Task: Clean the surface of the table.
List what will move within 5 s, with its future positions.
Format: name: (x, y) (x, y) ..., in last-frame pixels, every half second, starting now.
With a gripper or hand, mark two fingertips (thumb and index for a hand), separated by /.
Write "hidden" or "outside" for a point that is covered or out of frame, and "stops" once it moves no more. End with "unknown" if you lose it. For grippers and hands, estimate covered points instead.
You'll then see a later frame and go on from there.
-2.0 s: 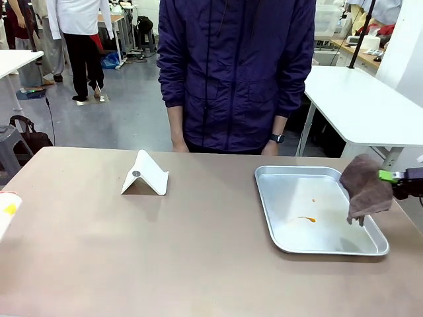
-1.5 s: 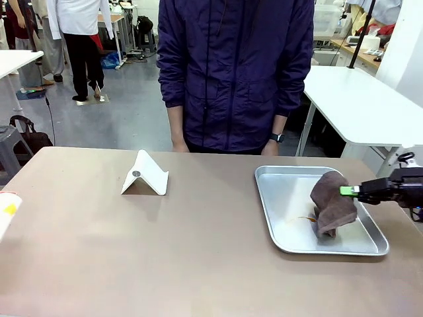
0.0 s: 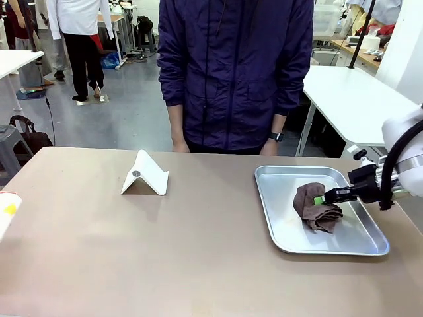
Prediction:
brown cloth: (317, 207) (306, 212) (295, 221) (293, 221) (301, 201) (302, 199) (348, 180) (386, 181) (410, 194) stops
hand on the right: (260, 162)/(264, 170) (259, 161)/(263, 170) (258, 161)/(262, 170) (258, 160)/(262, 169) (256, 160)/(260, 168) stops
robot's right gripper: (316, 203)/(315, 203) (304, 209)/(303, 209) (288, 217)/(287, 217) (286, 217)/(285, 218) (303, 199)/(302, 199) (307, 194)/(306, 193) (358, 162)/(358, 161) (415, 165)/(418, 163) outside stops

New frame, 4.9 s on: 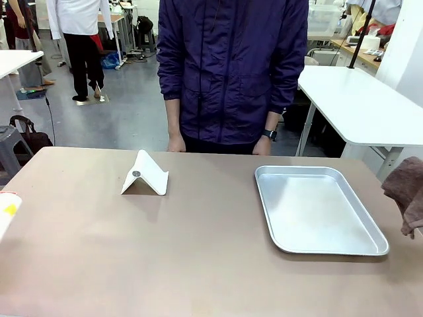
brown cloth: (409, 195) (410, 194) (397, 190) (333, 175) (270, 160) (257, 169) (245, 177) (232, 185) (230, 193) (229, 202) (228, 200)
lint roller with black handle: (3, 211) (2, 209) (9, 202) (46, 177) (83, 153) (95, 146) (108, 139) (120, 133) (133, 142) (146, 151) (152, 157)
robot's left gripper: outside outside outside outside (51, 138)/(48, 146) (73, 140)/(69, 147) (74, 140)/(70, 147) (98, 118)/(93, 124) (121, 128)/(115, 132) (135, 137)/(129, 141) (143, 141)/(137, 144)
robot's right gripper: outside outside outside (344, 153)/(345, 152) (275, 147)/(275, 145) (246, 175)/(245, 174) (247, 174)/(247, 173) (234, 170)/(233, 170) (233, 188)/(231, 188) (227, 186)/(225, 186) (225, 183)/(223, 183)

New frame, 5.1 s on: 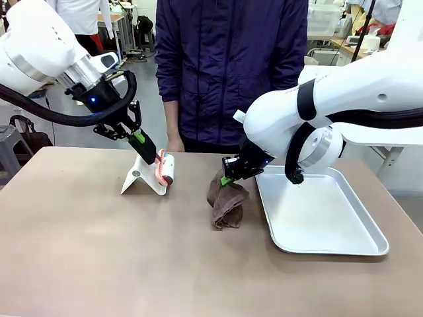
lint roller with black handle: (153, 158) (152, 160) (151, 162) (150, 165) stops
hand on the left: (184, 157)/(179, 164) (184, 157)/(178, 164) (183, 157)/(177, 165) (181, 158)/(176, 166) (178, 159)/(173, 167) (174, 160)/(169, 167) (173, 160)/(168, 168) (174, 160)/(168, 168) (176, 159)/(170, 167) (178, 158)/(173, 166) (179, 158)/(174, 166)
robot's left gripper: (145, 143)/(138, 146) (145, 146)/(139, 149) (144, 148)/(137, 151) (143, 151)/(137, 154) (143, 152)/(137, 155) (148, 145)/(127, 155) (142, 139)/(119, 151) (114, 122)/(89, 141) (29, 128)/(20, 159) (33, 117)/(40, 150) (49, 110)/(53, 143)
robot's right gripper: (225, 183)/(223, 183) (226, 184)/(224, 184) (226, 185)/(224, 185) (226, 185)/(224, 185) (226, 186)/(224, 186) (235, 188)/(217, 185) (238, 189)/(215, 185) (250, 183)/(226, 179) (268, 180)/(251, 165) (300, 173)/(312, 152) (301, 173)/(317, 153)

